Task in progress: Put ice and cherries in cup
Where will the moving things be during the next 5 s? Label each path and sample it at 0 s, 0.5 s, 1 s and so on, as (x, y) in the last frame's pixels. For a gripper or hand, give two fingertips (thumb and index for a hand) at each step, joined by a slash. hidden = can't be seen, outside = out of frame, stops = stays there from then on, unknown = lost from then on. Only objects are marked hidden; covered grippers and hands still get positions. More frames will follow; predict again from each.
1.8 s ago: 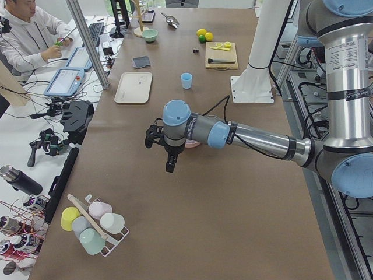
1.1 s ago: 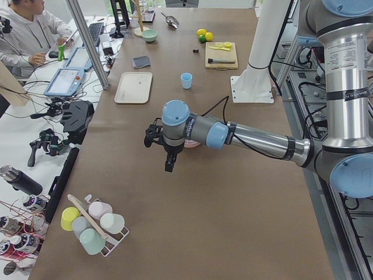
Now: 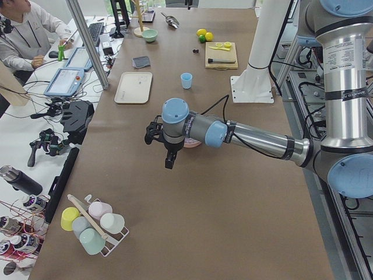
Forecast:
hand on the left: (43, 57)/(44, 60) (32, 39)/(35, 40) (21, 21)/(25, 20) (10, 4)/(16, 1) (29, 31)/(33, 31) (43, 51)/(45, 53) outside outside outside outside outside
hand on the right: (61, 41)/(65, 45) (61, 42)/(65, 46) (62, 42)/(65, 46) (62, 42)/(65, 46) (62, 42)/(65, 46) (62, 42)/(65, 46) (62, 42)/(65, 46) (60, 41)/(64, 44) (58, 41)/(63, 43) (56, 40)/(61, 41) (53, 30)/(56, 29)
robot's left gripper: (171, 166)/(176, 148) (170, 165)/(177, 148) (170, 165)/(177, 148) (166, 155)/(175, 141) (171, 134)/(182, 122) (179, 127)/(189, 120) (182, 132)/(190, 127) (184, 135)/(191, 131) (186, 136)/(193, 132) (189, 136)/(195, 132) (189, 136)/(195, 133)

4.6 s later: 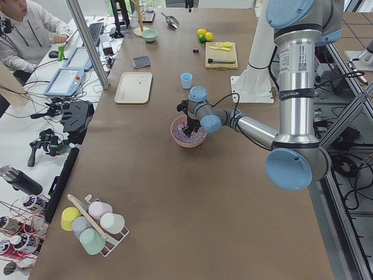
clear ice cube: (192, 135) (191, 127) (190, 118) (189, 110) (188, 90) (187, 71) hidden hidden hidden hidden hidden
hand on the right: (56, 40)/(61, 41) (52, 29)/(55, 28) (49, 17)/(49, 15) (45, 5)/(42, 2) (45, 5)/(41, 1) (44, 5)/(41, 1) (42, 9)/(38, 6) (39, 13)/(35, 11) (36, 17)/(32, 16) (30, 22)/(27, 22) (20, 8)/(17, 4)
robot's left gripper: (189, 136)/(195, 132) (189, 136)/(195, 133) (189, 134)/(194, 131) (187, 112)/(191, 109) (185, 84)/(188, 80) (185, 71)/(187, 67) (184, 69)/(186, 66) (182, 70)/(185, 67) (181, 71)/(186, 65) (179, 74)/(186, 65) (173, 92)/(182, 82)

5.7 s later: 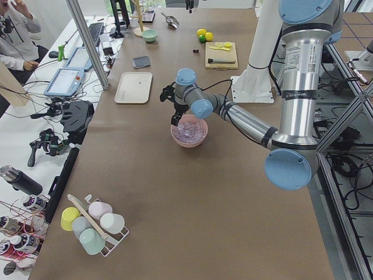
hand on the left: (36, 62)/(38, 64) (21, 57)/(24, 60) (15, 56)/(18, 60) (14, 56)/(18, 62) (16, 52)/(20, 57) (17, 48)/(24, 52) (19, 43)/(27, 46) (21, 43)/(28, 46) (22, 44)/(29, 46) stops
hand on the right: (14, 6)/(12, 2) (6, 3)/(3, 0) (12, 20)/(12, 21) (27, 49)/(30, 54) (27, 47)/(31, 52) (26, 45)/(30, 48) (26, 42)/(30, 45) stops
robot's left gripper: (176, 125)/(184, 113) (176, 130)/(184, 118) (177, 134)/(184, 123) (180, 131)/(186, 121) (180, 131)/(185, 122) (178, 133)/(184, 122) (178, 132)/(183, 121) (178, 133)/(182, 122) (180, 133)/(183, 123) (181, 133)/(183, 126) (183, 130)/(184, 127)

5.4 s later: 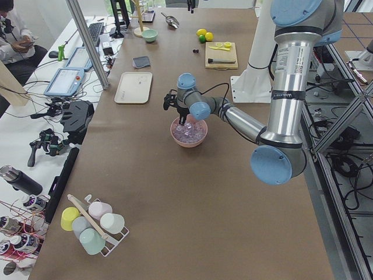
clear ice cube: (187, 125) (182, 106) (184, 96) (188, 86) (191, 76) hidden hidden hidden hidden hidden hidden
hand on the left: (24, 42)/(30, 46) (22, 43)/(30, 47) (22, 43)/(30, 47) (22, 44)/(29, 47) (22, 45)/(29, 47) (19, 42)/(25, 44) (17, 38)/(21, 39) (9, 27)/(13, 29) (3, 18)/(6, 21) stops
robot's left gripper: (183, 125)/(184, 122) (179, 108)/(180, 105) (181, 87)/(182, 84) (187, 76)/(187, 74) (191, 74)/(191, 71) (188, 74)/(188, 71) (184, 78)/(185, 70) (188, 90)/(190, 82) (189, 102)/(189, 94) (189, 114)/(187, 106) (189, 126)/(186, 117)

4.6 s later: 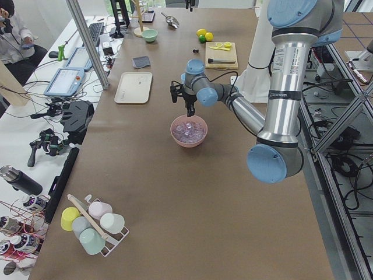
clear ice cube: (188, 130) (188, 130) (188, 130) (188, 130) (188, 130) (189, 130) (190, 127) (190, 122) (189, 103) (188, 88) (186, 79)
hand on the left: (3, 19)/(6, 22) (3, 18)/(6, 21) (3, 18)/(5, 21) (3, 19)/(5, 22) (3, 19)/(5, 23) (4, 20)/(6, 24) (13, 33)/(18, 37) (22, 45)/(28, 48) stops
robot's left gripper: (189, 116)/(187, 108) (188, 127)/(186, 118) (187, 128)/(185, 120) (186, 128)/(184, 120) (187, 128)/(185, 121) (190, 128)/(188, 121) (191, 126)/(190, 123) (192, 122)/(191, 119) (192, 106)/(191, 103) (190, 83)/(189, 80) (188, 74)/(187, 72)
robot's right gripper: (191, 11)/(187, 9) (191, 12)/(187, 9) (191, 12)/(186, 10) (190, 12)/(186, 10) (191, 12)/(186, 10) (191, 12)/(187, 10) (193, 12)/(189, 10) (193, 12)/(189, 10) (187, 11)/(183, 8) (181, 17)/(178, 15) (181, 27)/(178, 24)

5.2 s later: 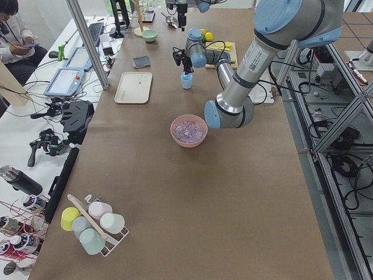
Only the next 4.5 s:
pair of dark cherries: hidden hidden hidden hidden hidden hidden (194, 50) (188, 51) (185, 58) (183, 69)
robot's left gripper: (186, 74)/(185, 72) (183, 74)/(181, 67) (181, 74)/(178, 63) (181, 74)/(177, 63) (180, 74)/(177, 64) (173, 77)/(171, 67) (172, 96)/(173, 84) (172, 118)/(174, 107) (172, 140)/(176, 128) (172, 152)/(176, 138)
robot's right gripper: (183, 31)/(180, 28) (187, 41)/(184, 37) (194, 48)/(191, 43) (195, 49)/(193, 46) (195, 49)/(194, 47) (195, 48)/(195, 48) (193, 47)/(193, 47) (186, 47)/(186, 47) (182, 54)/(182, 54) (181, 66)/(181, 66)

